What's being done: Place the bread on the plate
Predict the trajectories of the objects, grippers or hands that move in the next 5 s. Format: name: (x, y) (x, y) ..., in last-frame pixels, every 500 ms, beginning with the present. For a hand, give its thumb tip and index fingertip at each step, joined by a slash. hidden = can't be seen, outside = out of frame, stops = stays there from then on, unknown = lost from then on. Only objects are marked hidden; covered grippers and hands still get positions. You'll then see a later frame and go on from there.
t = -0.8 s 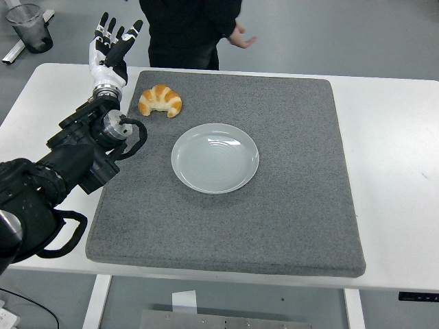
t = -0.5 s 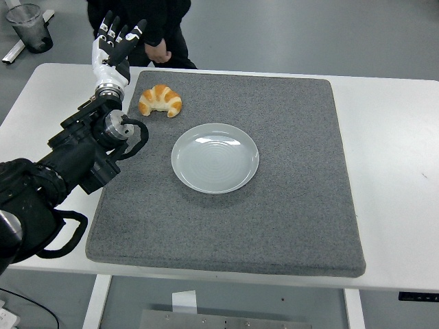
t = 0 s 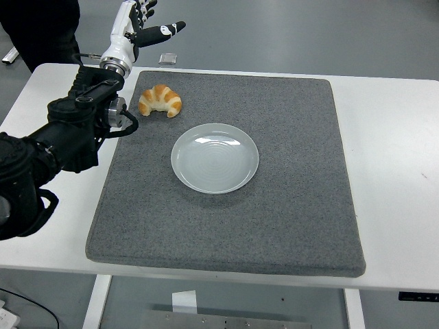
croissant bread: (160, 100) (160, 100) (160, 100) (160, 100) (160, 100) (160, 100) (161, 101) (162, 105) (158, 99) (164, 60) (181, 21)
white and black robot hand: (185, 24)/(154, 12) (164, 67)/(166, 30) (148, 99)/(168, 56) (151, 109)/(175, 69) (156, 112)/(178, 75) (155, 114)/(176, 82) (162, 115)/(179, 89) (165, 117)/(183, 99) (162, 109)/(176, 92) (168, 70)/(181, 52) (189, 33)/(205, 14)

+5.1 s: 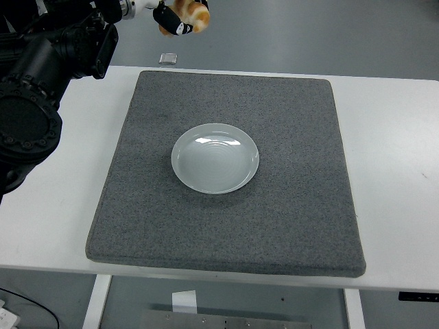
croissant bread: (184, 16) (259, 57) (246, 127) (208, 134) (206, 150) (209, 154) (213, 152) (217, 149) stops
white and black robot hand: (192, 28)/(208, 10) (263, 70)/(286, 56) (246, 139)/(272, 135) (208, 145)/(233, 142) (207, 161)/(230, 157) (210, 165)/(232, 161) (213, 163)/(235, 158) (216, 161)/(245, 152) (218, 156)/(268, 127) (235, 119)/(282, 73) outside

